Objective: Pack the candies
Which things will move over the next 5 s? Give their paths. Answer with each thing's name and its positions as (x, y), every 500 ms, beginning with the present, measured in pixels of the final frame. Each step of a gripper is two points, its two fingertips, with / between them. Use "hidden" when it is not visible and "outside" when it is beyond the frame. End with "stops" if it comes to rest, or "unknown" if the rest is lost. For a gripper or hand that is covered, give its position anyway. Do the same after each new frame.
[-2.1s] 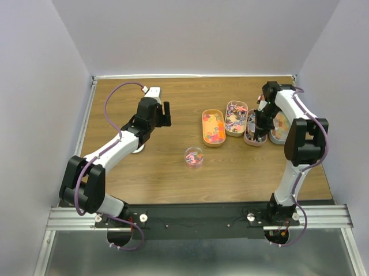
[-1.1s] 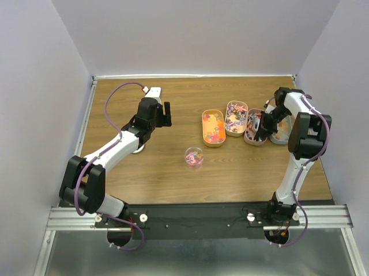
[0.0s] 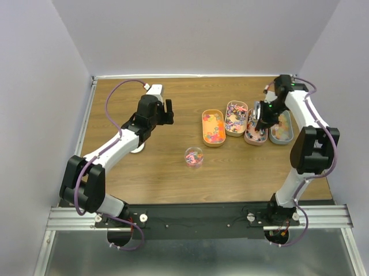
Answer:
metal scoop: (258, 114) (219, 117) (202, 120) (201, 121) (203, 121) (202, 124) (204, 122) (207, 123) (211, 128) (235, 122) (258, 122)
robot's left gripper: (158, 113)/(173, 114) (177, 106)/(190, 108) (187, 109)/(195, 110) (191, 111)/(194, 111) (197, 113)/(197, 113) (195, 117)/(195, 117) (196, 115)/(196, 115) (196, 115)/(196, 115) (186, 103)/(192, 97) (164, 102)/(175, 100) (160, 118)/(171, 117)
robot's right gripper: (256, 130)/(256, 130) (219, 136)/(219, 136) (214, 138)/(214, 137) (214, 134)/(214, 134) (216, 135)/(218, 133) (215, 134)/(226, 124) (216, 133)/(223, 127) (217, 132)/(217, 131) (219, 140)/(219, 139) (241, 133)/(242, 132) (258, 136)/(259, 137)

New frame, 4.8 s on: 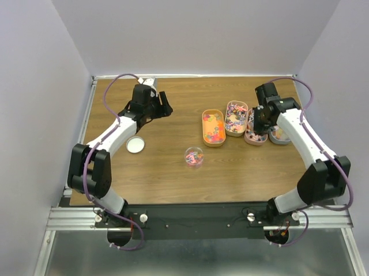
metal scoop: (257, 120) (260, 124) (259, 126) (257, 128) (256, 127) (257, 124) (258, 119) (247, 119) (220, 130) (207, 151) (201, 160)
pink tray of lollipops: (256, 127) (256, 127) (256, 127) (256, 126) (257, 122) stops
robot's left gripper: (160, 111)/(172, 109) (161, 117)/(172, 117) (161, 117)/(172, 116) (161, 117)/(172, 116) (160, 116)/(171, 116) (160, 116)/(171, 116) (160, 117)/(172, 116) (161, 117)/(172, 116) (160, 117)/(172, 116) (159, 113)/(170, 113) (154, 111)/(166, 110)
robot's right gripper: (257, 134)/(258, 134) (261, 139)/(262, 139) (259, 144)/(260, 144) (257, 145)/(258, 145) (254, 144)/(255, 144) (257, 145)/(258, 145) (258, 138)/(259, 138) (249, 143)/(250, 143) (229, 154)/(229, 153) (218, 175)/(219, 174) (215, 183)/(216, 183)

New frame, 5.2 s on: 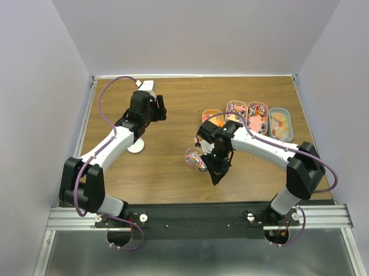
metal scoop: (199, 163) (199, 163) (197, 164) (204, 149) (201, 145) (207, 143) hidden hidden (243, 171) stops
robot's left gripper: (153, 110)/(165, 110) (153, 110)/(165, 110) (153, 110)/(165, 110) (152, 110)/(164, 109) (152, 112)/(164, 112) (151, 113)/(163, 113) (150, 116)/(162, 115) (146, 124)/(159, 122) (140, 131)/(153, 127) (123, 143)/(129, 140) (125, 149)/(128, 147)
robot's right gripper: (214, 184)/(215, 183) (214, 183)/(214, 183) (212, 186)/(213, 186) (220, 171)/(221, 171) (216, 168)/(217, 168) (223, 165)/(224, 165) (235, 181)/(235, 181) (239, 187)/(245, 187) (231, 181)/(248, 182) (230, 160)/(249, 159) (226, 158)/(244, 155)

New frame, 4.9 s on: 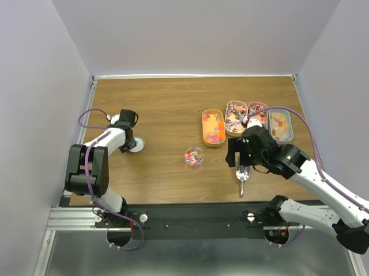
round white lid: (135, 145) (135, 144) (159, 125) (175, 115) (179, 116) (185, 119) (195, 124) (200, 129) (196, 128) (194, 130) hidden
robot's left gripper: (125, 150)/(129, 148) (126, 147)/(126, 147) (151, 117)/(151, 117) (168, 114)/(168, 114) (172, 115)/(172, 115) (168, 117)/(178, 117) (181, 116)/(189, 113) (188, 123)/(197, 116) (191, 129)/(199, 120) (194, 129)/(199, 121) (195, 129)/(197, 126)
robot's right gripper: (227, 158)/(246, 155) (219, 158)/(237, 154) (191, 145)/(204, 139) (184, 128)/(194, 124) (182, 122)/(184, 121) (189, 127)/(190, 126) (203, 128)/(204, 127) (205, 133)/(206, 132) (202, 132)/(203, 131) stops

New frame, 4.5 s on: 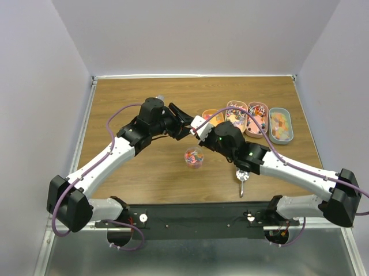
round white lid: (194, 130) hidden hidden hidden (190, 139) (191, 141) (192, 143) (193, 150) (195, 159) stops
robot's left gripper: (194, 129)/(199, 121) (195, 129)/(197, 126) (196, 130)/(197, 129) (193, 131)/(194, 130) (189, 139)/(189, 139) (189, 143)/(189, 143) (189, 143)/(189, 143) (187, 153)/(187, 153) (190, 161)/(190, 160) (191, 153)/(191, 153) (190, 158)/(190, 158)
robot's right gripper: (202, 133)/(203, 131) (201, 133)/(202, 131) (198, 140)/(204, 131) (200, 153)/(213, 136) (197, 166)/(209, 149) (194, 153)/(205, 138) (192, 156)/(201, 140) (199, 153)/(213, 141) (204, 147)/(219, 142) (204, 151)/(218, 146) (205, 153)/(219, 148)

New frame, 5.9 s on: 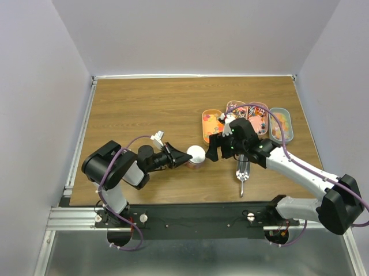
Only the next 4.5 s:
round white lid: (196, 154) (195, 155) (194, 156) (201, 157) (209, 159) (217, 163) (217, 163) (218, 163) (218, 163) (252, 182)
robot's left gripper: (192, 156)/(192, 155) (191, 158)/(191, 157) (189, 158)/(191, 156) (189, 153)/(190, 151) (184, 145)/(185, 145) (161, 126)/(174, 124) (148, 134)/(163, 131) stops
robot's right gripper: (206, 155)/(220, 149) (207, 156)/(221, 151) (206, 157)/(220, 151) (206, 157)/(220, 151) (206, 157)/(219, 151) (211, 158)/(227, 154) (209, 162)/(224, 157) (209, 163)/(225, 158) (210, 164)/(226, 158) (212, 159)/(224, 154)

